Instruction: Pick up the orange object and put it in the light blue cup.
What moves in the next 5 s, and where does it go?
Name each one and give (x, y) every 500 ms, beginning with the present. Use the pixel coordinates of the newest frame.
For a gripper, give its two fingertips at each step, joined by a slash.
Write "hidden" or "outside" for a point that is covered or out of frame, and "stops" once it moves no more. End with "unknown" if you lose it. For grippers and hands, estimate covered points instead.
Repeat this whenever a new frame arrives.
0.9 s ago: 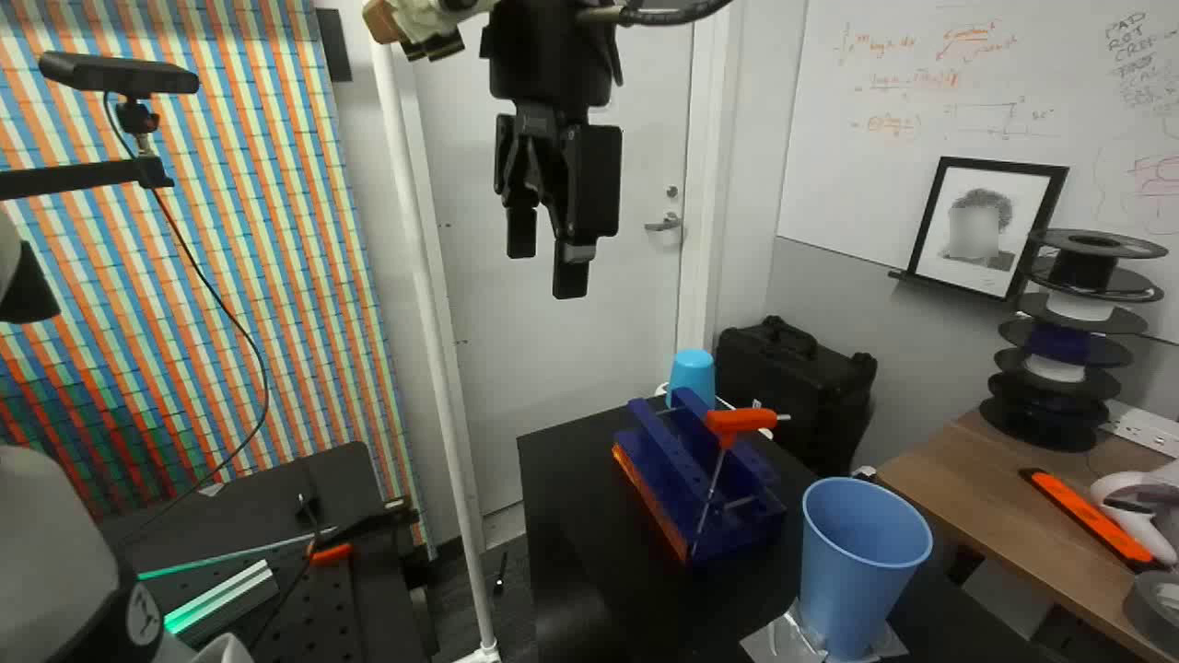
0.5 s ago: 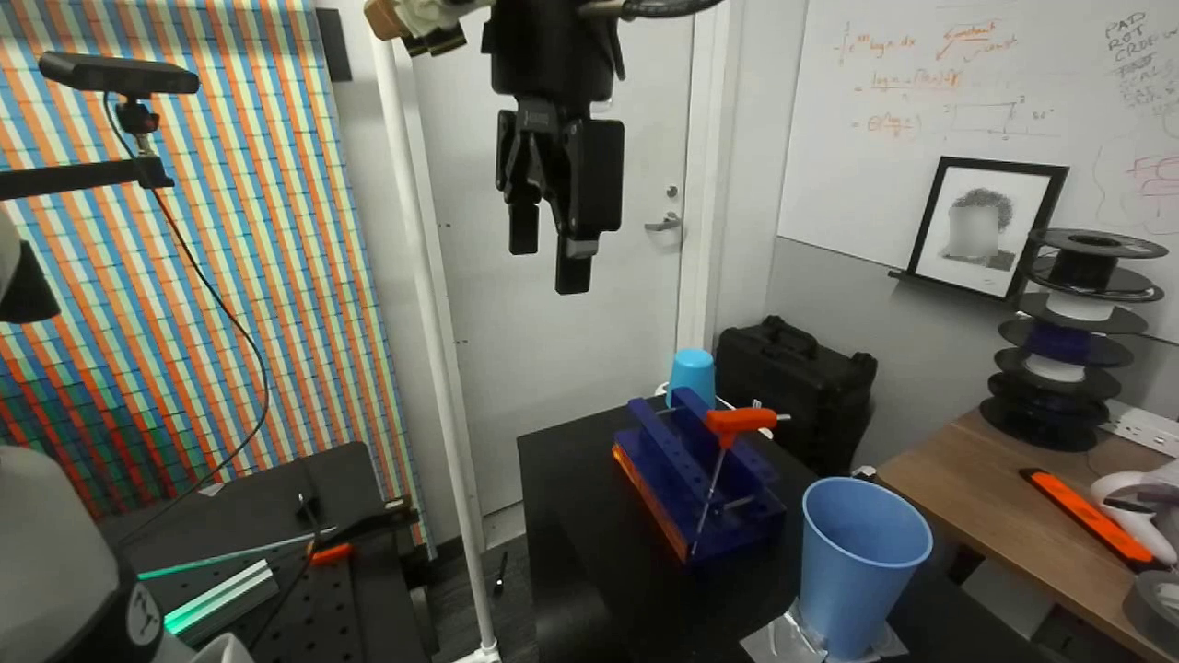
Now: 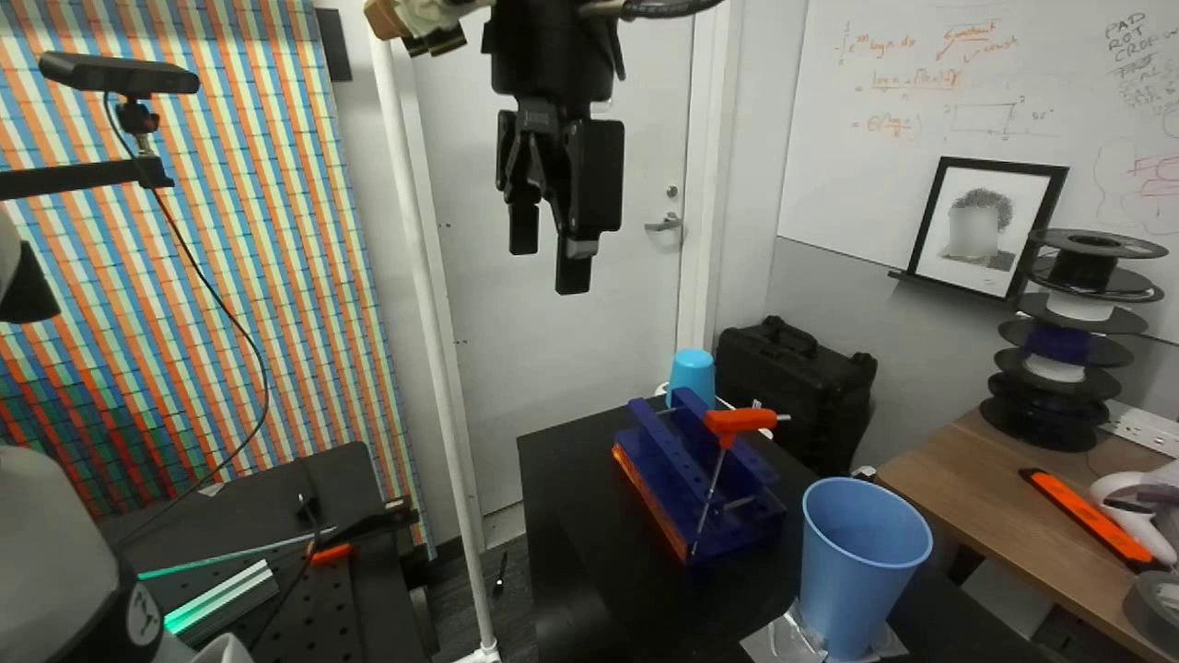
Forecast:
orange T-handle hex key: (731, 438) (731, 438) (731, 438) (731, 438) (731, 438) (732, 435) (737, 421) (746, 394) (800, 333) (871, 356) (836, 440)
gripper: (574, 292)/(526, 257) (574, 292)/(526, 257) (621, 316)/(572, 279) (682, 379)/(631, 334) (722, 463)/(673, 407) (746, 491)/(710, 447) (741, 470)/(733, 461) (756, 420)/(750, 414) (798, 352)/(791, 347) (916, 383)/(906, 377) (837, 471)/(828, 463)

